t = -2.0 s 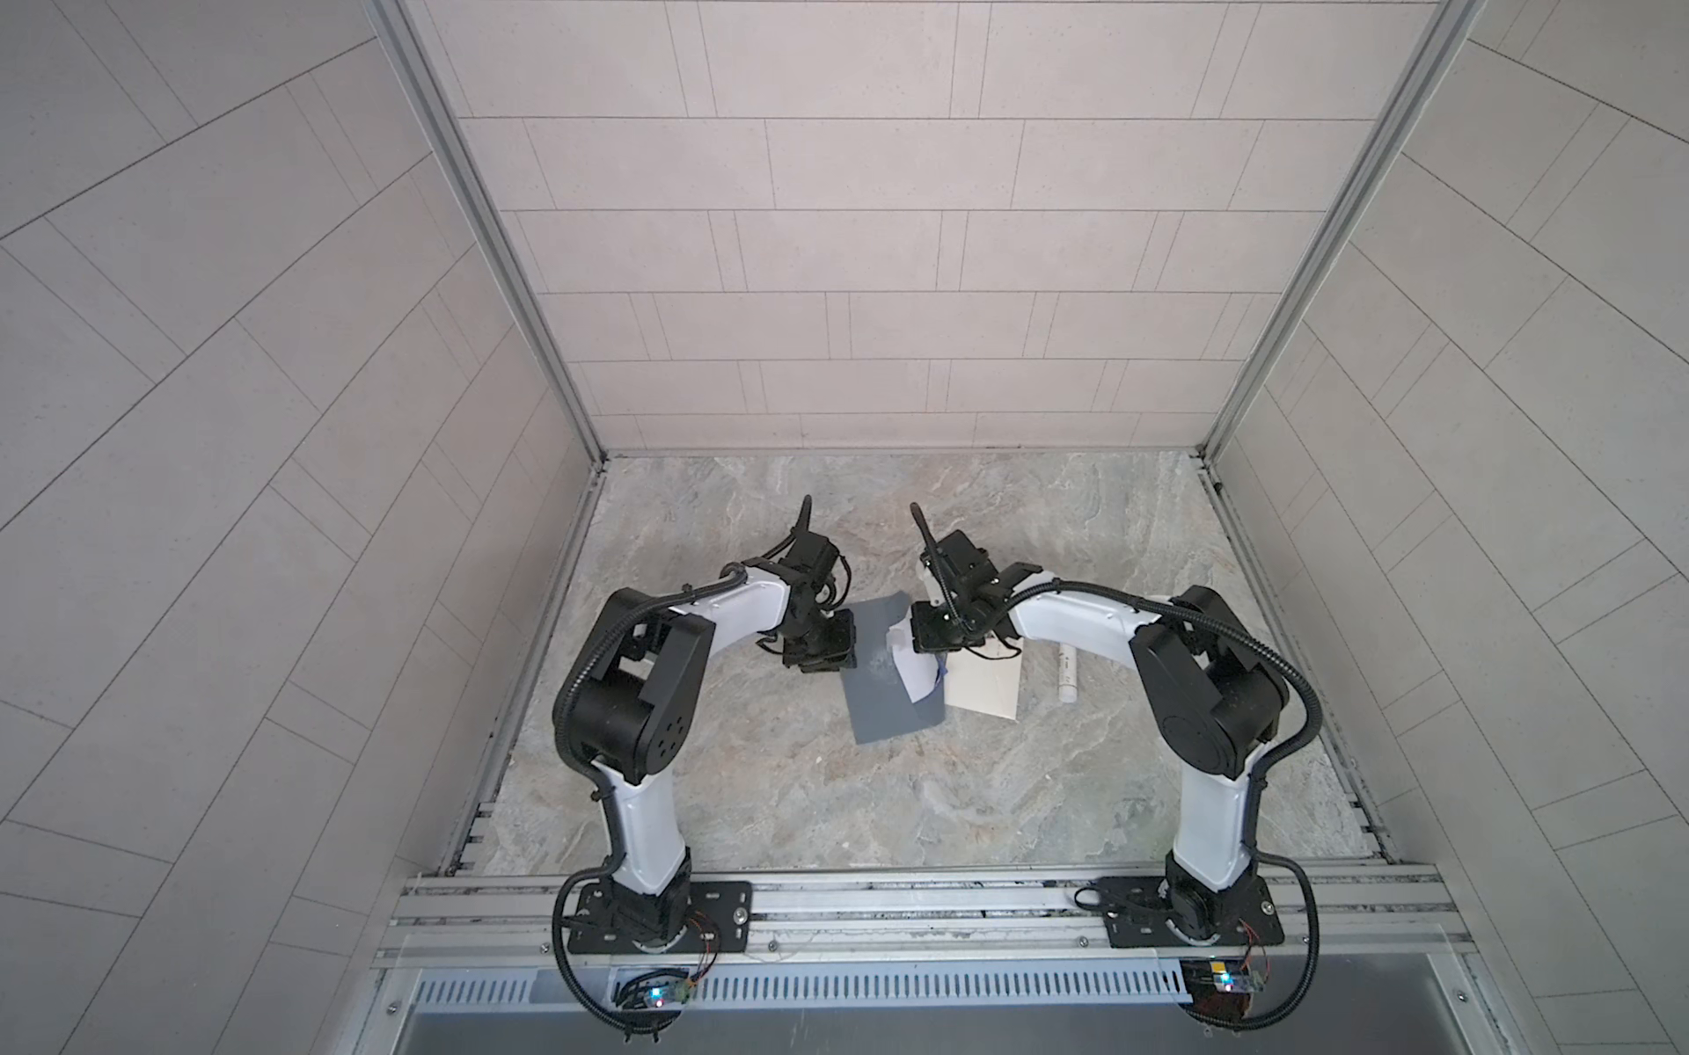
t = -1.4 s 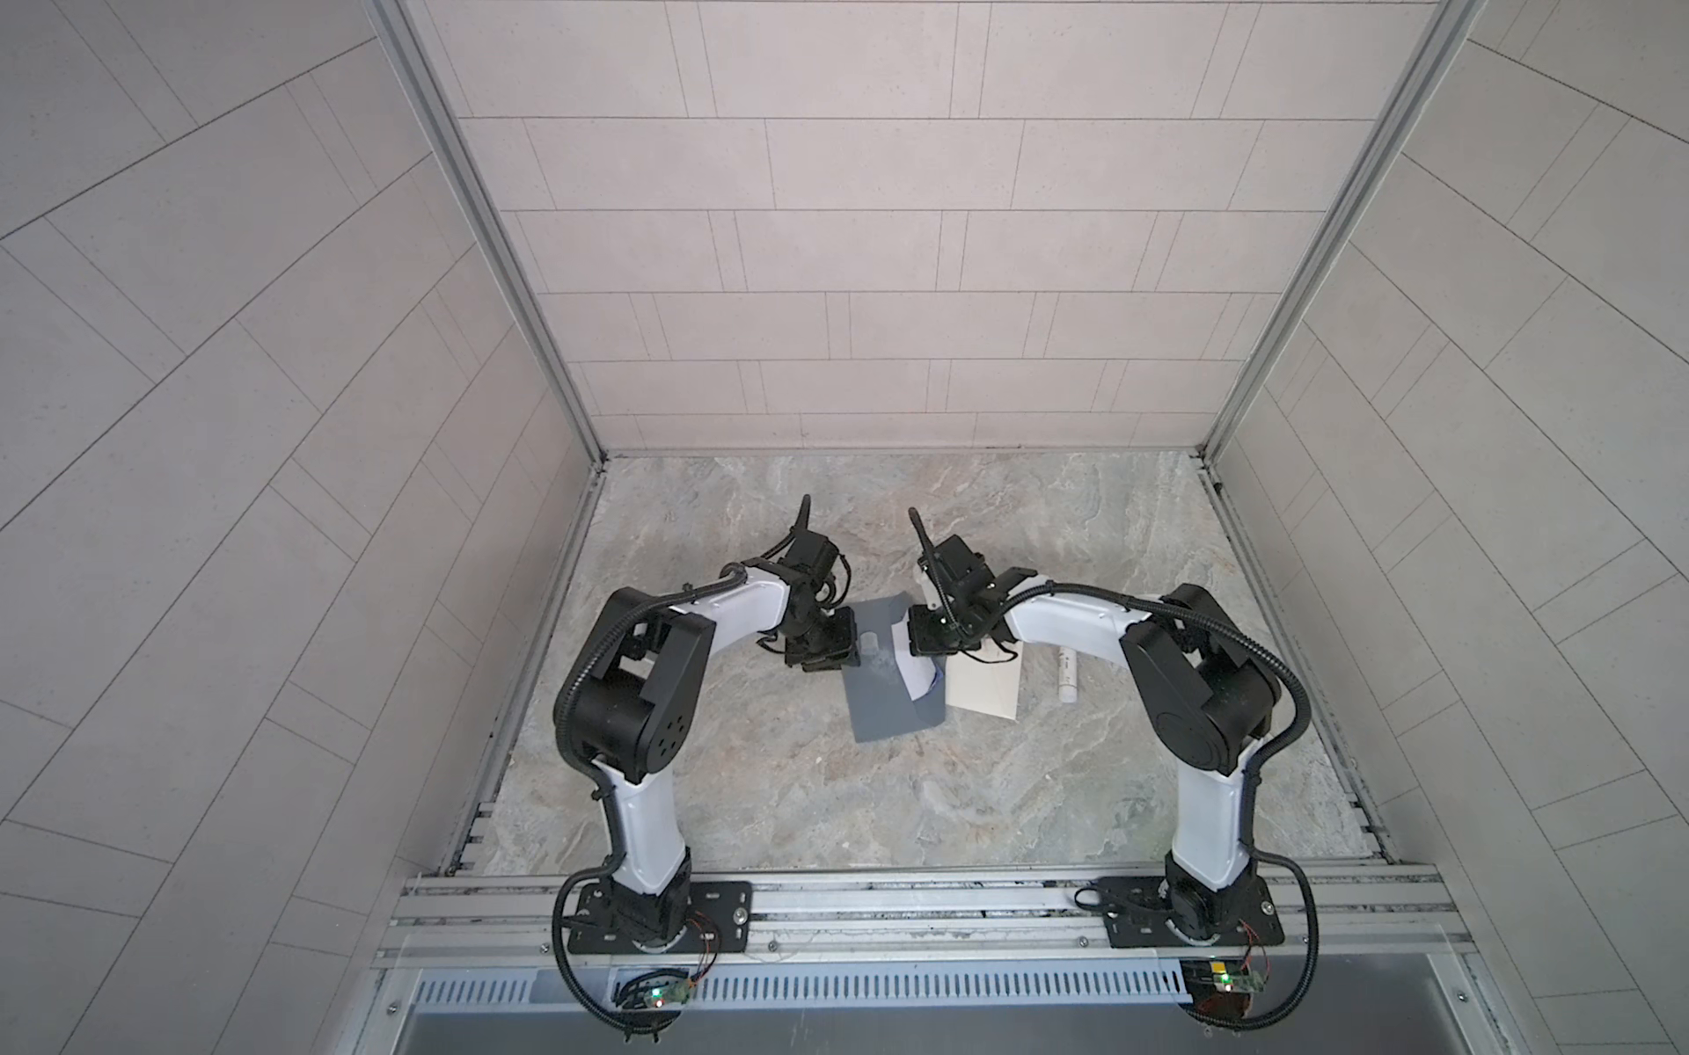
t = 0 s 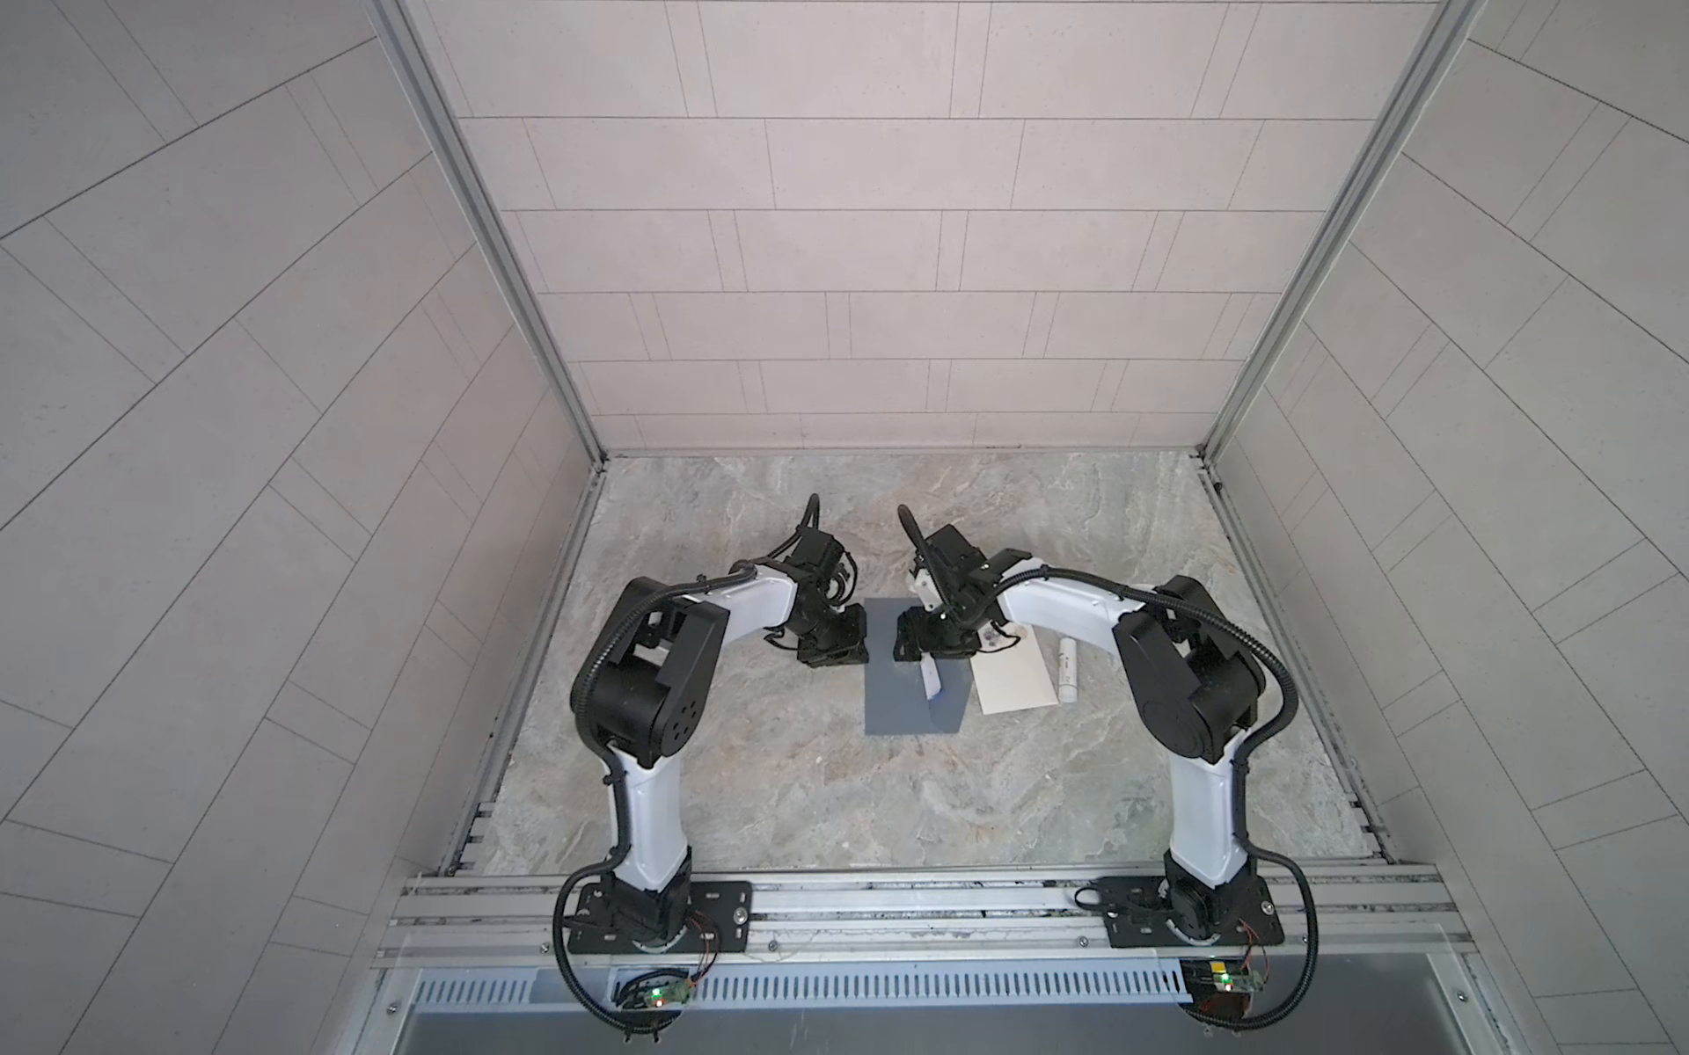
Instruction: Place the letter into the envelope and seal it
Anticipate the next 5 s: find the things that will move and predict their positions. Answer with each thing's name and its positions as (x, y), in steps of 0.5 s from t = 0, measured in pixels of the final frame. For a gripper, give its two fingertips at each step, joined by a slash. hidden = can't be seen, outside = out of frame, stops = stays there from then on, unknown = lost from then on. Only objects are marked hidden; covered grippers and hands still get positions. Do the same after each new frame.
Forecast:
white glue stick: (1069, 670) (1069, 670) (1069, 670) (1069, 670) (1069, 670) (1069, 670) (1069, 670) (1067, 655) (977, 607) (942, 598) (924, 601)
left gripper: (866, 662)/(866, 654) (867, 662)/(867, 654) (868, 662)/(868, 654) (868, 662)/(868, 654) (875, 647)/(875, 637) (866, 625)/(866, 616) (865, 622)/(865, 614) (891, 622)/(883, 600) (929, 606)/(908, 569) stops
right gripper: (897, 662)/(897, 651) (905, 675)/(904, 665) (913, 690)/(912, 679) (899, 691)/(899, 680) (971, 628)/(971, 607) (1040, 644)/(1047, 618) (1057, 683)/(1061, 659) (1056, 676)/(1057, 657) (973, 639)/(975, 625) (939, 630)/(941, 617) (922, 630)/(922, 617)

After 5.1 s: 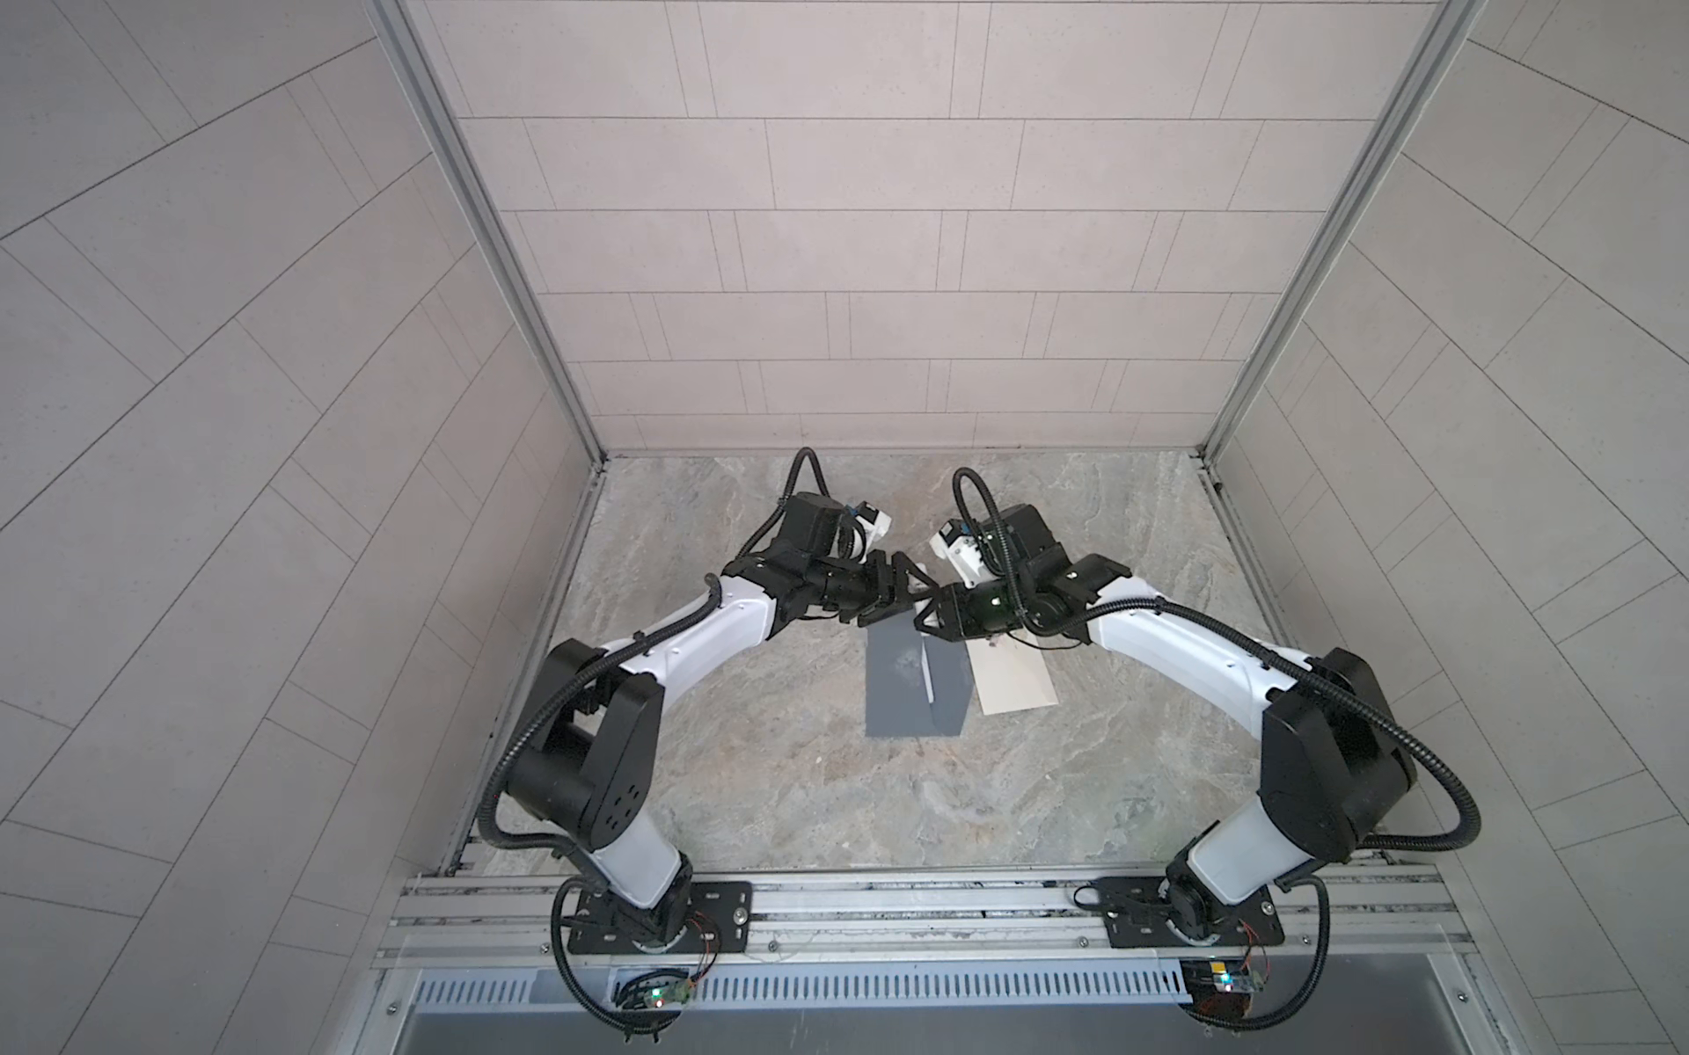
white glue stick: (921, 601) (910, 587) (908, 564) (919, 538) (923, 538) (930, 540) (922, 595) (913, 649) stops
left gripper: (929, 599)/(905, 559) (909, 586)/(912, 558) (901, 569)/(920, 542) (908, 551)/(929, 511) (909, 552)/(930, 510) (912, 553)/(933, 514) (872, 586)/(885, 560) (829, 622)/(834, 615) (823, 633)/(829, 625) (840, 663)/(842, 655) (856, 682)/(856, 674)
right gripper: (918, 630)/(918, 617) (925, 609)/(925, 597) (925, 585)/(925, 573) (916, 560)/(919, 547) (919, 551)/(923, 539) (925, 549)/(930, 532) (922, 603)/(918, 589) (918, 657)/(905, 649) stops

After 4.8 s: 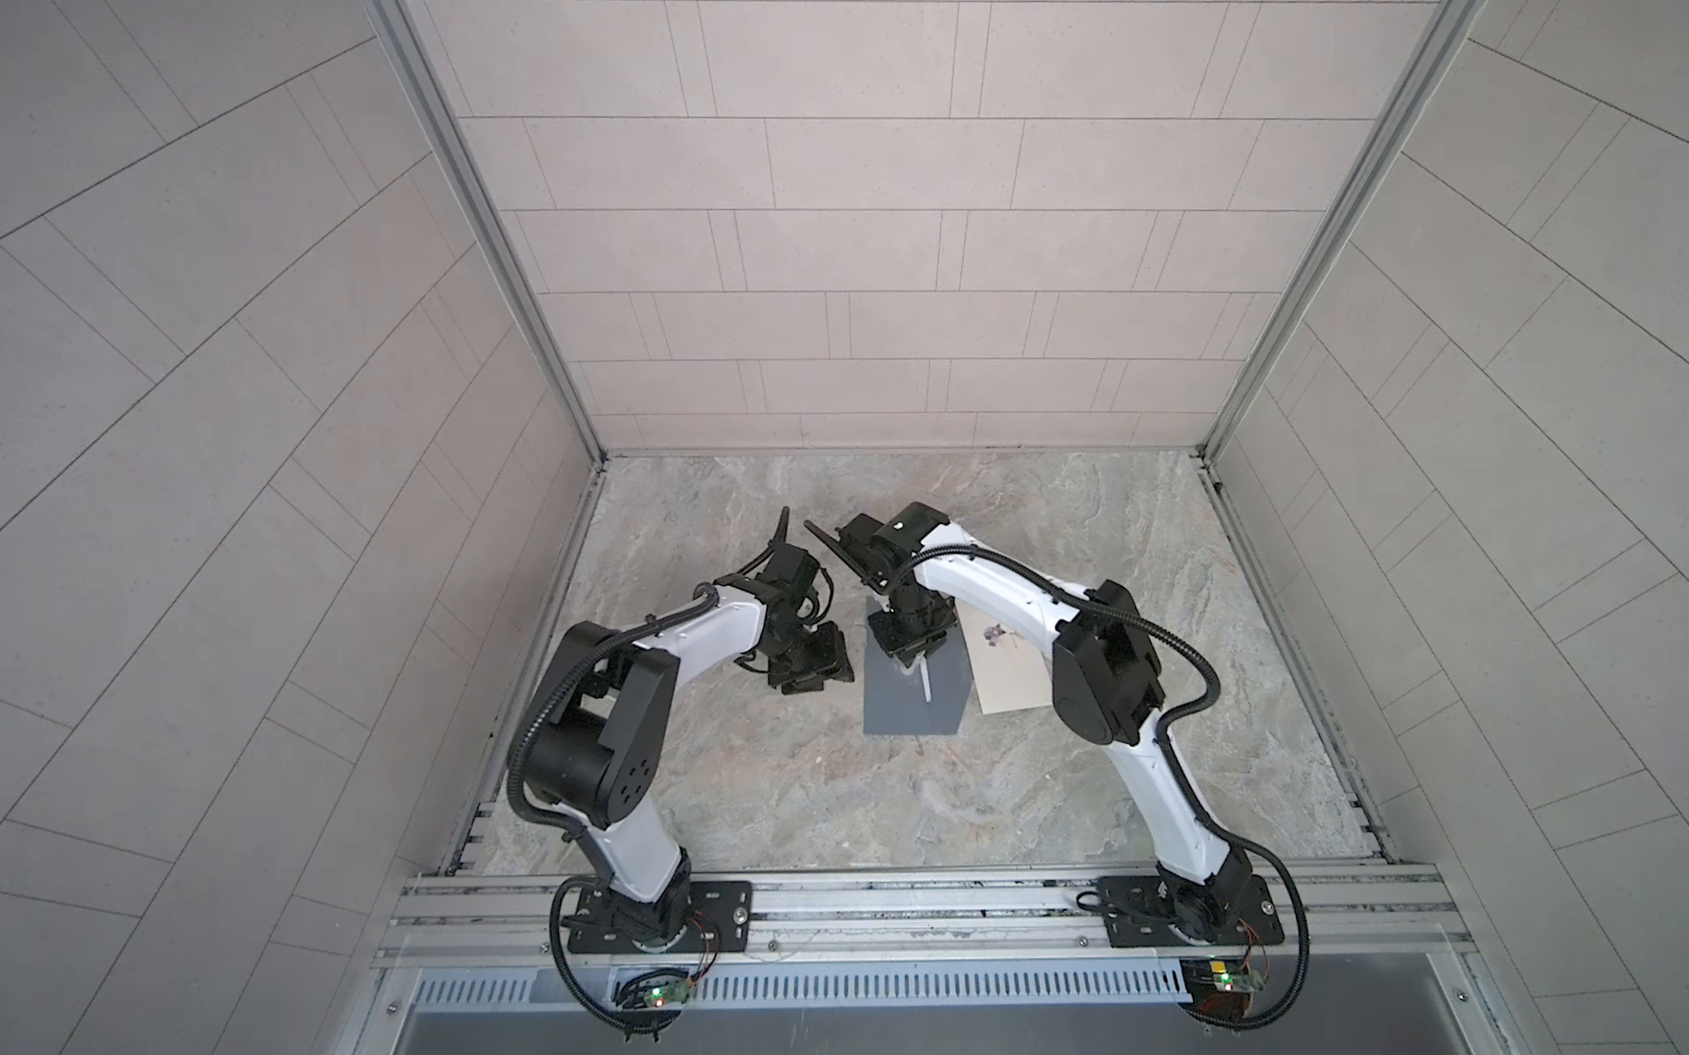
white glue stick: (913, 651) (913, 649) (913, 649) (913, 648) (913, 646) (919, 640) (922, 637) (928, 627) (938, 610) (962, 612) (998, 644)
left gripper: (850, 680)/(850, 673) (866, 683)/(866, 675) (860, 686)/(860, 678) (870, 691)/(871, 683) (879, 696)/(881, 688) (880, 690)/(883, 682) (885, 688)/(887, 680) (887, 688)/(889, 680) (887, 688)/(889, 680) (884, 675)/(887, 666) (879, 641)/(881, 630)
right gripper: (913, 659)/(897, 651) (913, 654)/(900, 646) (913, 651)/(900, 646) (917, 648)/(903, 642) (921, 644)/(905, 638) (927, 634)/(911, 632) (930, 629)/(914, 626) (935, 623)/(917, 620) (944, 613)/(926, 611) (966, 619)/(950, 615) (992, 657)/(982, 649)

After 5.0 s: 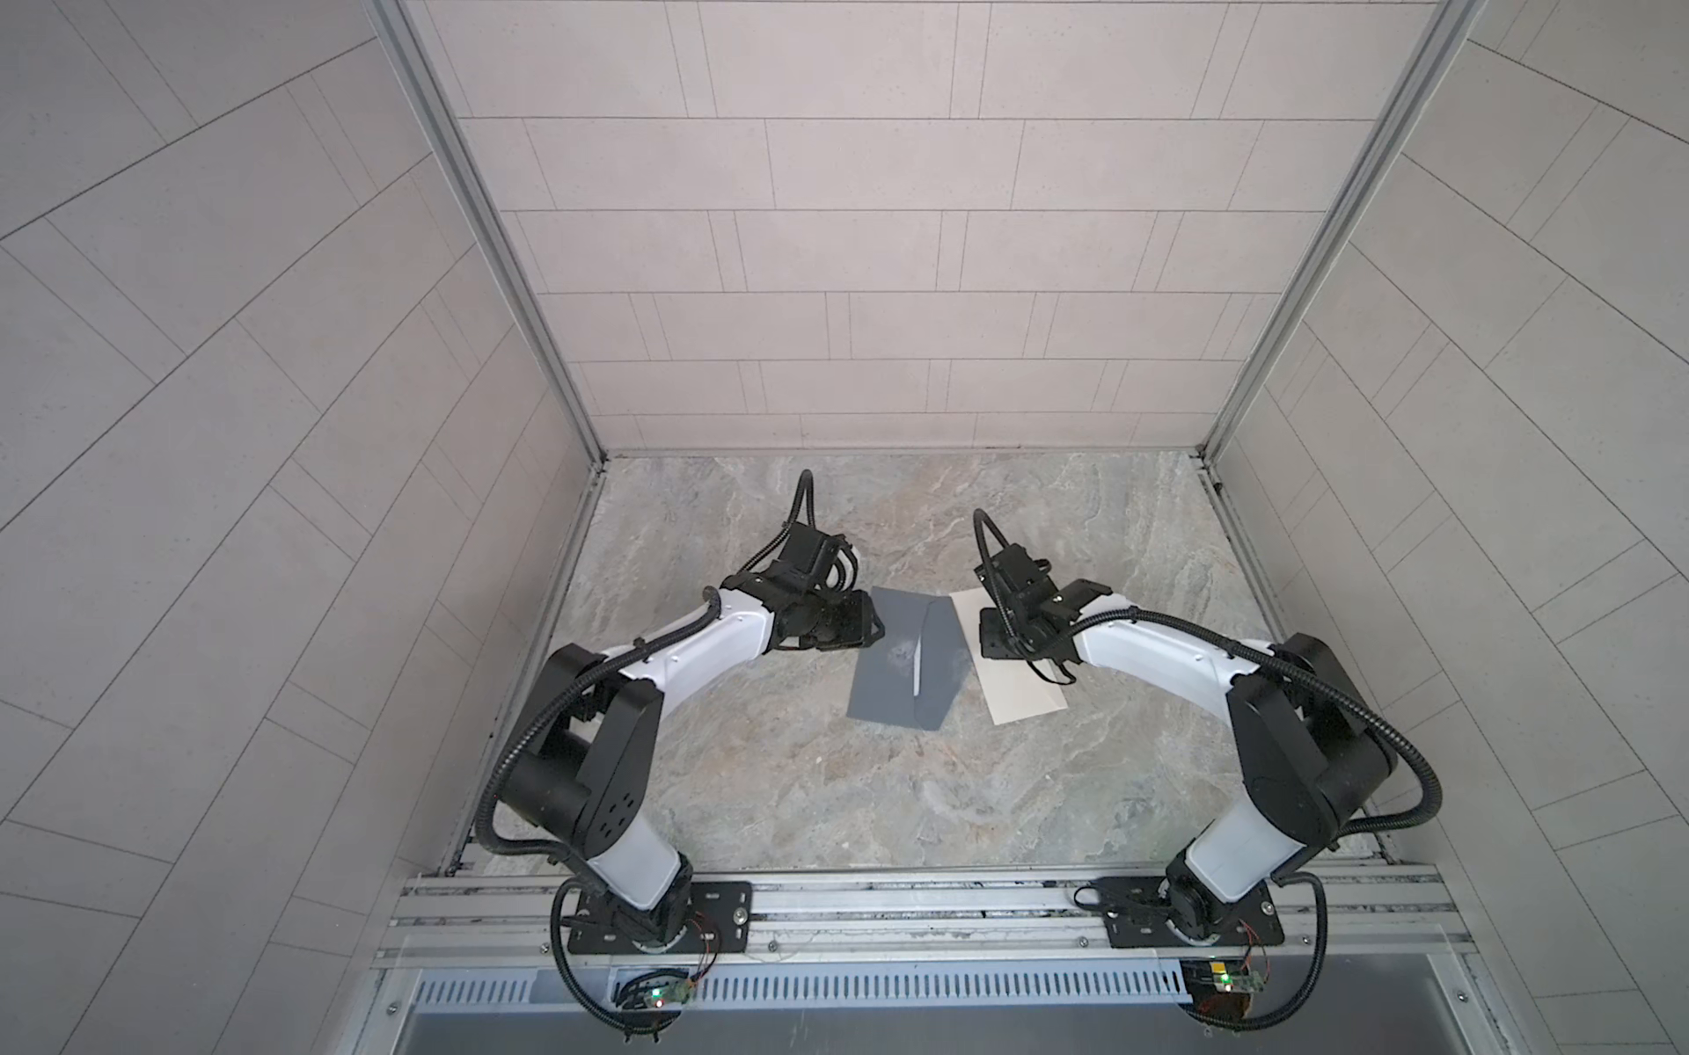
left gripper: (879, 641)/(881, 630) (863, 670)/(863, 662) (857, 677)/(859, 669) (854, 683)/(857, 675) (862, 681)/(865, 673) stops
right gripper: (992, 657)/(982, 649) (1003, 667)/(992, 659) (981, 663)/(975, 649) (958, 658)/(955, 640) (929, 652)/(925, 637) (911, 652)/(906, 639) stops

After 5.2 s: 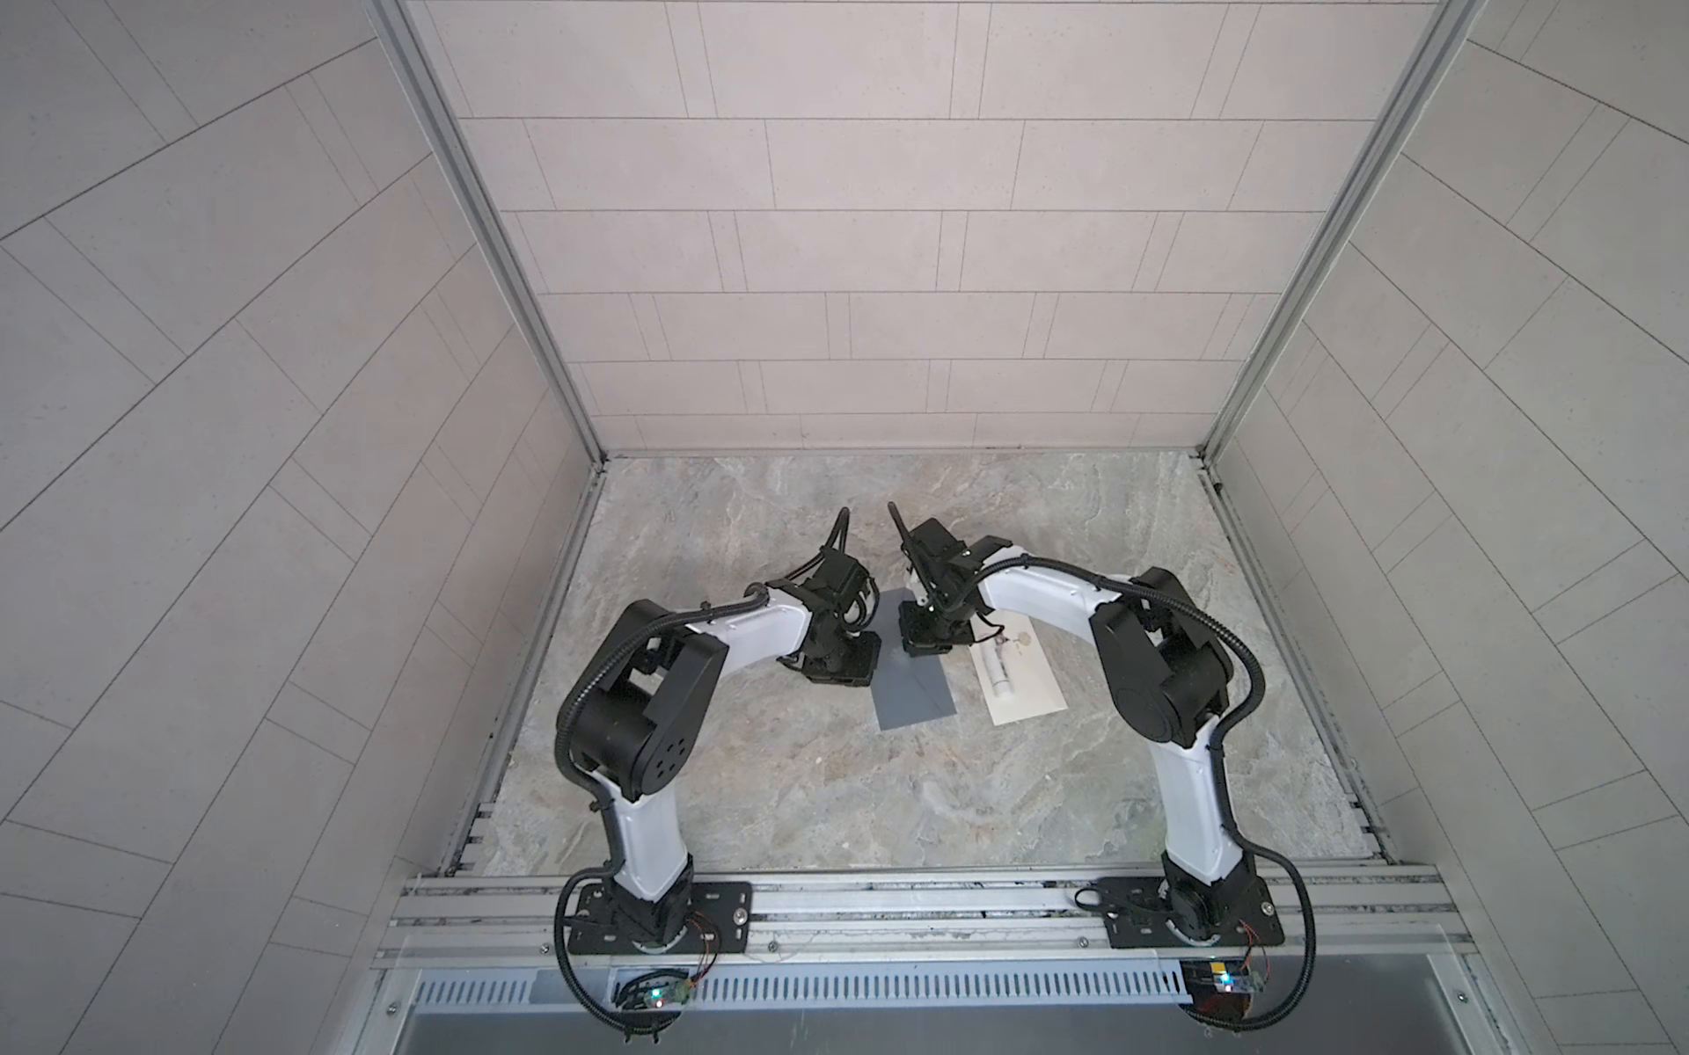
left gripper: (871, 683)/(874, 675) (871, 683)/(874, 675) (871, 683)/(874, 675) (850, 633)/(850, 625) (858, 638)/(860, 630) (867, 643)/(870, 635) (869, 637)/(872, 629) (874, 620)/(876, 612) (904, 627)/(904, 617) (934, 645)/(938, 632) (949, 657)/(956, 640)
right gripper: (911, 654)/(905, 644) (908, 654)/(903, 644) (905, 654)/(900, 644) (911, 657)/(905, 646) (913, 658)/(908, 647) (915, 659)/(910, 649) (929, 651)/(925, 638) (966, 640)/(963, 621) (992, 676)/(990, 653) stops

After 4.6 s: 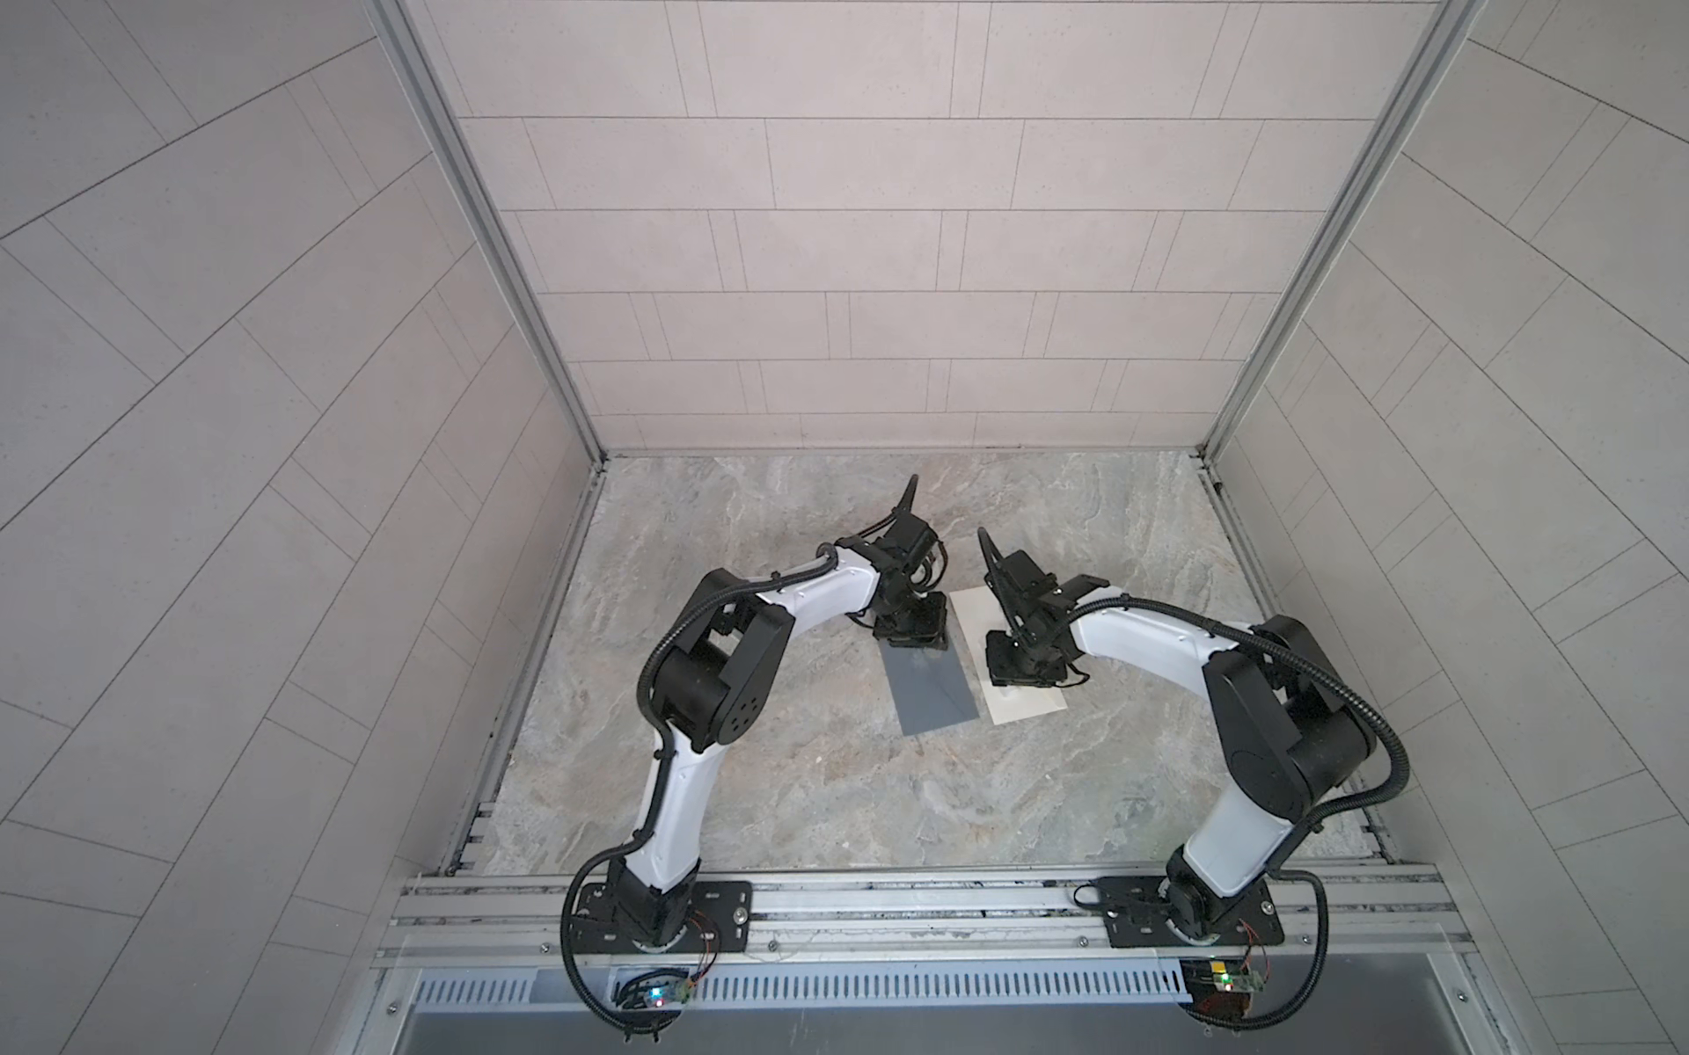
white glue stick: (998, 665) (996, 663) (995, 662) (995, 657) (978, 631) (984, 629) (1046, 658) (1131, 701) hidden hidden hidden
left gripper: (940, 649)/(945, 636) (951, 659)/(959, 642) (963, 665)/(968, 641) (970, 651)/(966, 618) (971, 602)/(951, 563) (961, 597)/(945, 572) (952, 603)/(945, 590) stops
right gripper: (995, 686)/(992, 665) (993, 682)/(988, 665) (992, 680)/(987, 665) (995, 678)/(989, 662) (969, 648)/(970, 636) (955, 616)/(960, 605) (980, 607)/(983, 594) (1076, 664)/(1091, 665) (1151, 726)/(1175, 742) (1158, 730)/(1182, 749) (1103, 686)/(1112, 673)

